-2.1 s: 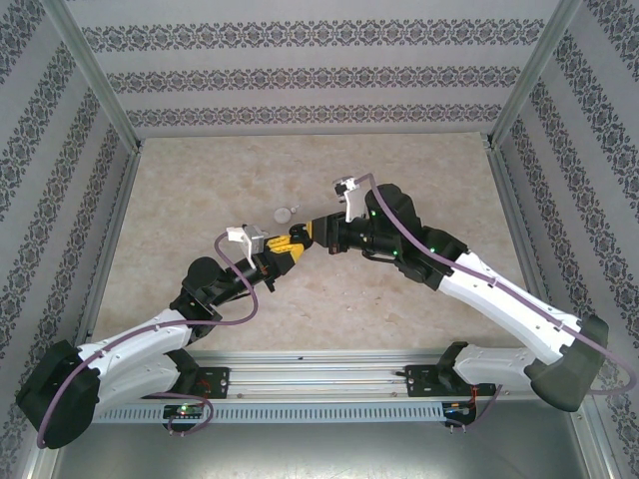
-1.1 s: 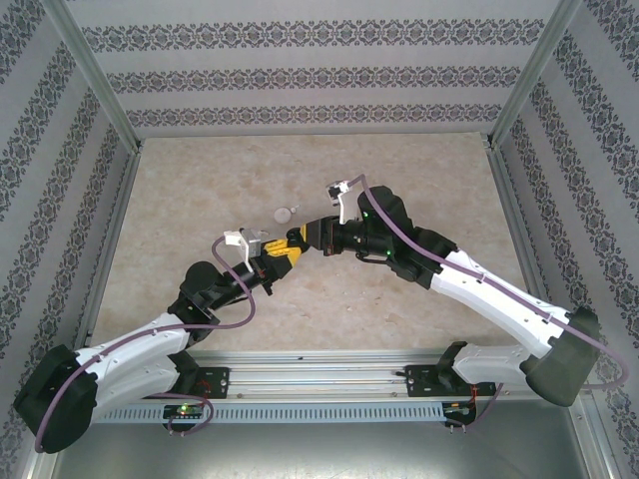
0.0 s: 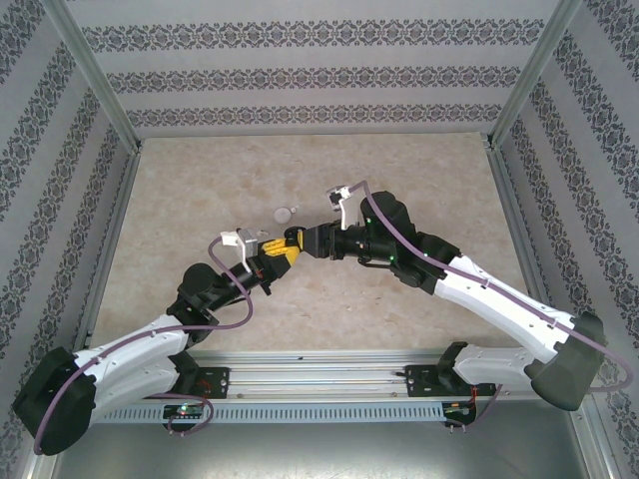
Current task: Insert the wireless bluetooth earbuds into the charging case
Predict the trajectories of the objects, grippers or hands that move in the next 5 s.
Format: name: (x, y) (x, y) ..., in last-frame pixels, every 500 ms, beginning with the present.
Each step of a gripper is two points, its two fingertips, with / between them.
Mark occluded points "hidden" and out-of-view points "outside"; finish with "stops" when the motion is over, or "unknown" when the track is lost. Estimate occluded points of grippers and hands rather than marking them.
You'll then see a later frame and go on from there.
black round charging case: (295, 238) (297, 247) (300, 255) (301, 256) (302, 254) (293, 249) (298, 238) (323, 224) (350, 218) (360, 221) (366, 224)
robot's left gripper: (293, 245)/(293, 245) (290, 250)/(290, 250) (296, 262)/(296, 262) (297, 263)/(297, 263) (297, 259)/(297, 259) (285, 253)/(285, 253) (287, 245)/(287, 245) (317, 229)/(317, 229) (361, 217)/(361, 217) (360, 223)/(368, 224) (344, 209)/(358, 212)
robot's right gripper: (299, 237)/(309, 234) (306, 225)/(320, 223) (298, 231)/(305, 231) (296, 234)/(304, 235) (292, 237)/(298, 238) (302, 245)/(306, 245) (329, 241)/(336, 242) (353, 259)/(362, 260) (374, 266)/(383, 269) (384, 281)/(394, 285) (389, 284)/(401, 288)

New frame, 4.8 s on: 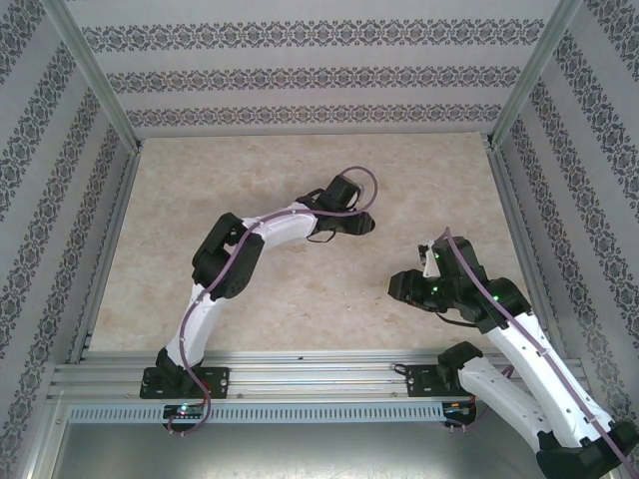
white round charging case: hidden (283, 215) (283, 215) hidden hidden hidden (306, 250) (318, 254) (329, 259) (330, 256) (329, 246)
robot's left gripper: (350, 221)/(363, 224) (294, 178)/(310, 179) (270, 202)/(289, 203) (275, 206)/(292, 215) (274, 212)/(290, 223) (276, 214)/(286, 221) (301, 241)/(307, 251) (319, 249)/(322, 261) (330, 254)/(332, 266) stops
robot's right gripper: (390, 288)/(402, 292) (380, 273)/(392, 278) (370, 263)/(383, 267) (374, 264)/(387, 269) (378, 265)/(392, 271) (381, 263)/(394, 270) (379, 266)/(391, 274) (351, 261)/(361, 269) (333, 250)/(343, 258) (329, 256)/(335, 260) (328, 256)/(332, 258)

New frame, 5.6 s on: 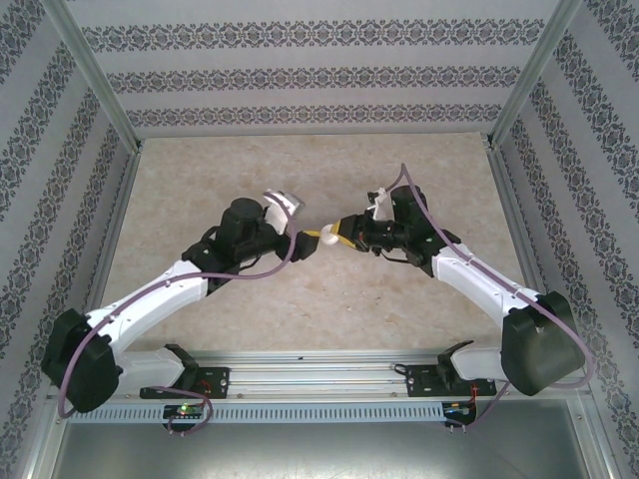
white round charging case: (329, 235) (322, 215) (321, 209) (321, 207) (322, 215) (332, 222) (332, 223) (331, 219) (318, 212) (318, 205) (315, 224)
robot's left gripper: (298, 216)/(318, 233) (310, 215)/(321, 213) (313, 208)/(317, 205) (313, 204)/(314, 203) (313, 209)/(314, 210) (326, 214)/(326, 215) (327, 221)/(328, 221) (301, 199)/(305, 205) (305, 205)/(308, 209) (313, 203)/(313, 203) (310, 218)/(310, 218)
robot's right gripper: (333, 231)/(336, 234) (325, 213)/(326, 215) (325, 207)/(326, 210) (325, 204)/(326, 208) (358, 200)/(364, 203) (337, 227)/(344, 226) (334, 232)/(337, 232) (333, 224)/(334, 224) (319, 216)/(321, 216) (318, 209)/(319, 210) (338, 212)/(346, 210)

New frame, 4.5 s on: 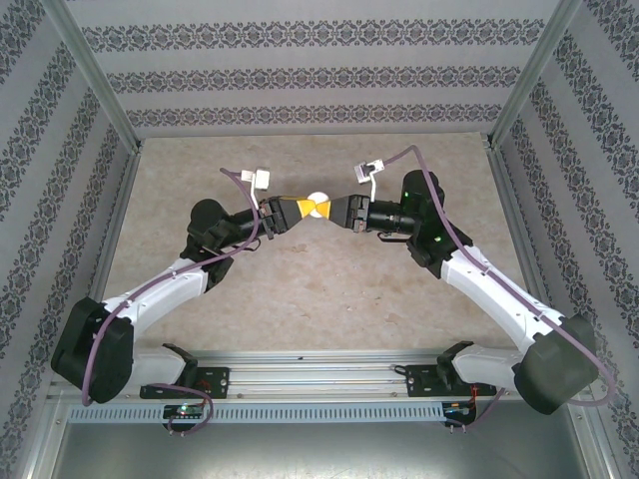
white round charging case: (318, 205) (315, 226) (313, 244) (315, 242) (313, 237) (313, 233) (313, 233) (306, 236) (277, 240) (254, 245) (252, 253)
robot's left gripper: (312, 203)/(312, 203) (309, 222)/(309, 222) (309, 240)/(309, 241) (311, 238)/(311, 239) (306, 231)/(307, 244) (312, 232)/(312, 239) (311, 237)/(311, 238) (303, 241)/(303, 243) (267, 238)/(268, 239) (252, 253)/(254, 254) (251, 261)/(252, 262)
robot's right gripper: (318, 209)/(319, 209) (339, 212)/(346, 209) (319, 241)/(326, 234) (314, 245)/(317, 241) (314, 238)/(317, 235) (314, 234)/(316, 231) (314, 232)/(319, 227) (317, 223)/(324, 220) (321, 213)/(334, 214) (266, 219)/(281, 218) (246, 225)/(261, 220)

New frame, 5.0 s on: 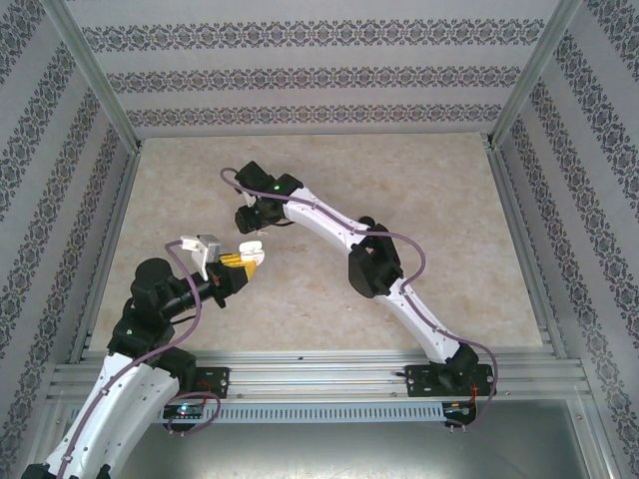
white round charging case: (252, 253) (252, 258) (253, 256) (260, 252) (267, 250) (269, 246) (274, 248) (274, 250) (274, 253) stops
white earbud: (263, 234) hidden hidden hidden hidden hidden (329, 273) stops
robot's left gripper: (251, 261)/(252, 262) (253, 267)/(254, 267) (251, 265)/(252, 266) (259, 256)/(260, 256) (267, 254)/(268, 255) (267, 253)/(268, 254) (274, 254)/(274, 255) (272, 260)/(273, 261) stops
robot's right gripper: (246, 225)/(260, 219) (253, 237)/(266, 230) (258, 239)/(262, 237) (291, 257)/(294, 256) (325, 273)/(332, 272) (322, 266)/(336, 265) (322, 270)/(336, 266) (320, 277)/(333, 272) (322, 277)/(333, 274) (322, 276)/(333, 273) (323, 270)/(334, 268)

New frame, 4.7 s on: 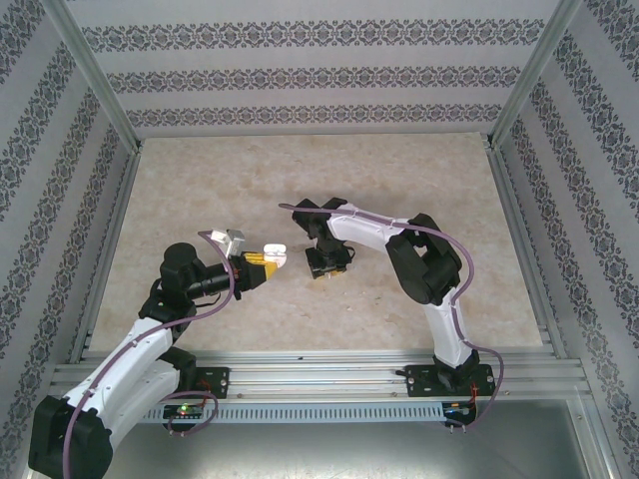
white round charging case: (275, 255) (275, 256) (276, 256) (277, 254) (279, 250) (287, 249) (297, 251) stops
white earbud: (329, 274) (329, 274) (329, 274) (332, 271) (334, 268) hidden (304, 244) hidden hidden hidden hidden
robot's left gripper: (273, 262)/(273, 263) (273, 262)/(273, 263) (274, 263)/(274, 264) (275, 259)/(275, 260) (276, 256)/(276, 257) (285, 257)/(286, 258) (296, 257)/(296, 258) stops
robot's right gripper: (322, 276)/(333, 273) (322, 269)/(333, 267) (325, 271)/(331, 270) (329, 271)/(333, 270) (331, 255)/(334, 255) (324, 234)/(326, 233) (297, 232)/(300, 230) (293, 238)/(295, 237) stops

